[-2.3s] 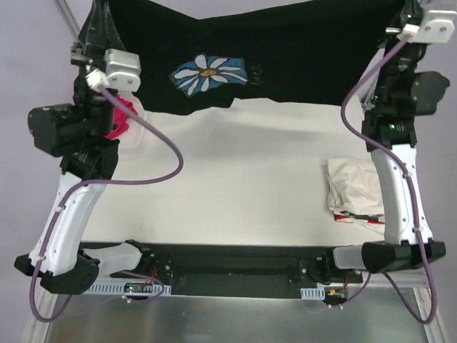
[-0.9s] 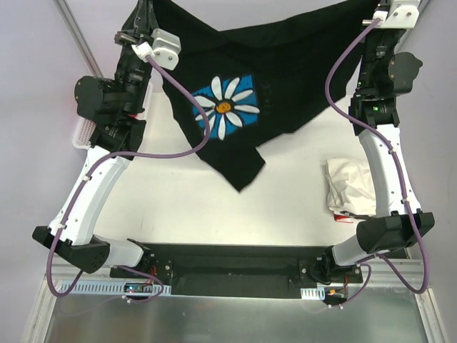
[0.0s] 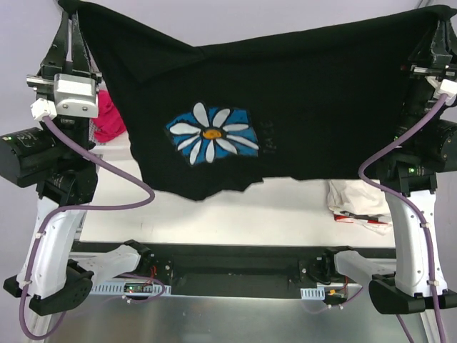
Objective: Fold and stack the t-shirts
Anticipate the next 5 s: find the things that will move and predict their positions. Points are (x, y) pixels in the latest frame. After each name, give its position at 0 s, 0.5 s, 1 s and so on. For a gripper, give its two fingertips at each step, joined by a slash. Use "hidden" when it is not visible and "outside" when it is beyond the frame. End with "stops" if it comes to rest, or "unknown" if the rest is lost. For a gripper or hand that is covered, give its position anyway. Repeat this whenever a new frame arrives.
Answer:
black t-shirt with daisy print: (253, 104) (254, 98) (257, 68) (238, 97) (221, 140) stops
robot's left gripper: outside outside outside (26, 77)/(91, 83) (35, 87)/(94, 93) (156, 137)/(183, 140) (178, 192)/(201, 192) (175, 222)/(199, 219) (171, 224)/(195, 221) (171, 215)/(191, 213) (174, 217)/(188, 215)
robot's right gripper: (443, 8)/(443, 8) outside (386, 3)/(386, 3) (411, 69)/(445, 73) (408, 80)/(436, 87) (334, 105)/(349, 107) (293, 145)/(301, 146) (295, 152)/(301, 153) (297, 152)/(302, 153) stops

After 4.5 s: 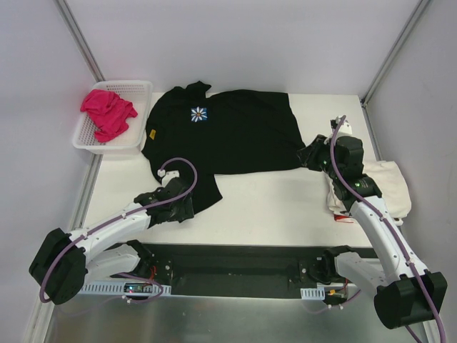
robot's left gripper: (172, 215)/(190, 213) (174, 217)/(187, 215) (183, 215)/(184, 215) (175, 189)/(176, 189) (162, 190)/(162, 190) (159, 178)/(159, 178) (157, 175)/(158, 175) stops
robot's right gripper: (298, 152)/(301, 153) (300, 152)/(302, 153) (301, 153)/(303, 153) (299, 155)/(300, 155) (293, 166)/(296, 167) (287, 191)/(291, 193) (295, 192)/(299, 193) (298, 190)/(302, 192) (297, 186)/(299, 187) (312, 188)/(312, 188) (316, 188)/(319, 190)

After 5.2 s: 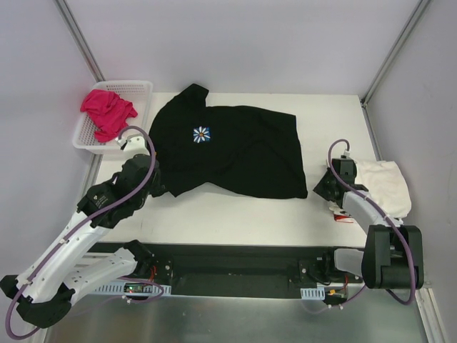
robot's right gripper: (315, 189)/(318, 191) (310, 195)/(312, 197) (306, 196)/(310, 199) (303, 193)/(307, 196) (303, 189)/(306, 192) (304, 191)/(304, 191) (311, 189)/(311, 189) (325, 189)/(325, 189) (327, 177)/(327, 177) (325, 168)/(325, 168) (325, 165)/(325, 165)

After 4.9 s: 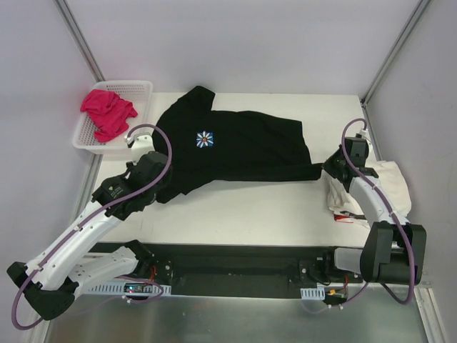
robot's left gripper: (150, 174)/(151, 174) (143, 181)/(144, 180) (145, 172)/(146, 172) (148, 167)/(149, 167) (148, 166)/(148, 166) (150, 166)/(151, 166) (151, 164)/(152, 164) (153, 158)/(154, 158) (154, 149)/(155, 149) stops
robot's right gripper: (325, 165)/(325, 165) (324, 164)/(324, 164) (324, 158)/(324, 158) (322, 157)/(322, 157) (317, 152)/(317, 152) (316, 150)/(316, 150) (314, 150)/(314, 150) (312, 149)/(312, 149) stops

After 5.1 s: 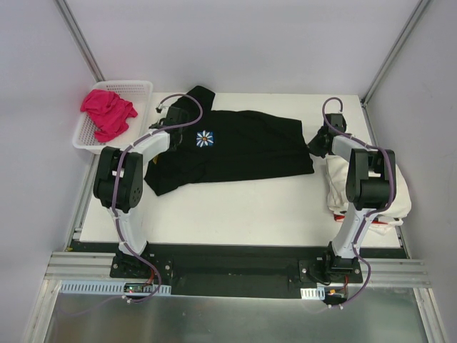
robot's left gripper: (155, 147)/(156, 147) (155, 145)/(159, 145) (146, 143)/(169, 146) (164, 177)/(185, 174) (156, 187)/(174, 178) (160, 187)/(170, 178) (155, 192)/(162, 185) (156, 194)/(164, 187) (159, 190)/(165, 185) (161, 186)/(161, 185) (149, 166)/(150, 166)
robot's right gripper: (310, 150)/(310, 150) (309, 150)/(309, 150) (309, 149)/(311, 151) (305, 145)/(306, 147) (303, 143)/(304, 145) (307, 145)/(308, 146) (307, 145)/(308, 146) (307, 147)/(308, 148) (310, 148)/(311, 149) (311, 148)/(312, 149) (278, 154)/(280, 156)

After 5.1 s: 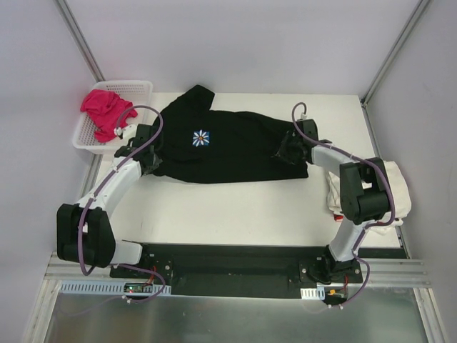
robot's left gripper: (148, 166)/(149, 166) (147, 172)/(148, 171) (135, 171)/(152, 162) (145, 144)/(162, 134) (164, 169)/(178, 161) (168, 178)/(181, 170) (169, 183)/(181, 175) (172, 146)/(186, 139) (175, 159)/(186, 153) (175, 168)/(185, 163) (177, 169)/(183, 167)
robot's right gripper: (273, 156)/(275, 157) (265, 172)/(268, 174) (268, 169)/(271, 170) (239, 154)/(242, 155) (245, 152)/(248, 153) (256, 143)/(259, 145) (263, 141)/(266, 142) (264, 147)/(267, 149) stops

